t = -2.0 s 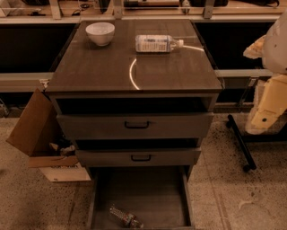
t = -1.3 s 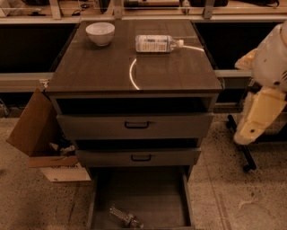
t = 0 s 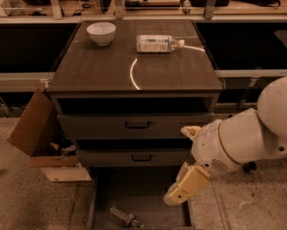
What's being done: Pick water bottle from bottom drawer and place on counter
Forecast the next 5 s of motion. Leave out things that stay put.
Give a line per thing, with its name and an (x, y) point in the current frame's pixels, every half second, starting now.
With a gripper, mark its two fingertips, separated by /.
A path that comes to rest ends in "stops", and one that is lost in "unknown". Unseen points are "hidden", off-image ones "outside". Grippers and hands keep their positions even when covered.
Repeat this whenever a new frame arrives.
robot gripper: (182, 130)/(168, 201) (162, 158)/(150, 220) (149, 180)/(137, 228) (148, 176)/(134, 226) (145, 178)/(130, 224) (140, 180)/(123, 221) (135, 184)/(117, 220) (133, 184)/(115, 220) (131, 186)/(113, 220) (129, 186)/(111, 221) (125, 187)/(109, 221)

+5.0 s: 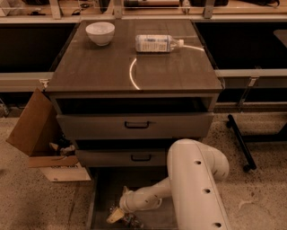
clear plastic water bottle: (126, 217) (126, 217) (126, 217) (127, 216) (129, 215) (129, 212) (128, 207) (132, 205) (134, 200) (137, 194) (139, 191)
robot gripper: (125, 187)/(109, 221) (125, 187)/(110, 221) (126, 188)/(111, 221) (123, 192)/(112, 218) (121, 196)/(114, 216) (118, 198)/(114, 213) (115, 194)/(112, 210) (119, 193)/(116, 210) (120, 188)/(119, 206) (122, 182)/(122, 201) (123, 179)/(123, 198)

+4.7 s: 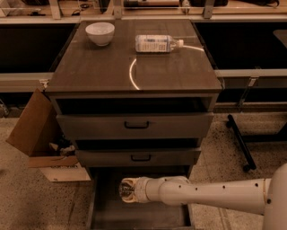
clear plastic water bottle: (138, 193) (139, 190) (141, 186) (143, 183) (145, 173) (147, 158) (149, 142) (149, 141) (157, 131) (169, 109) (182, 75)
robot gripper: (122, 181)/(122, 200) (123, 178)/(124, 198) (124, 174)/(126, 193) (126, 171)/(127, 190) (127, 161)/(128, 181) (127, 147)/(130, 168) (126, 132)/(131, 154) (125, 130)/(131, 153) (133, 120)/(139, 144) (145, 100)/(151, 125) (156, 69)/(163, 94)

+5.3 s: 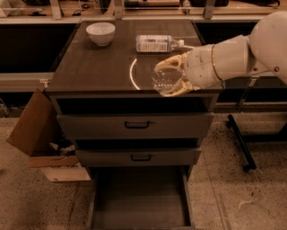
clear plastic water bottle: (180, 75) (174, 68) (160, 59) (161, 61) (158, 63) (158, 62) (159, 61) (159, 60) (158, 61) (157, 64) (157, 65)
robot gripper: (155, 69)/(161, 94) (148, 60)/(155, 85) (133, 48)/(141, 73) (134, 49)/(141, 73) (134, 51)/(138, 73) (135, 50)/(138, 70) (136, 47)/(138, 66) (137, 44)/(138, 67) (138, 38)/(139, 73) (143, 29)/(146, 76) (152, 21)/(153, 70)

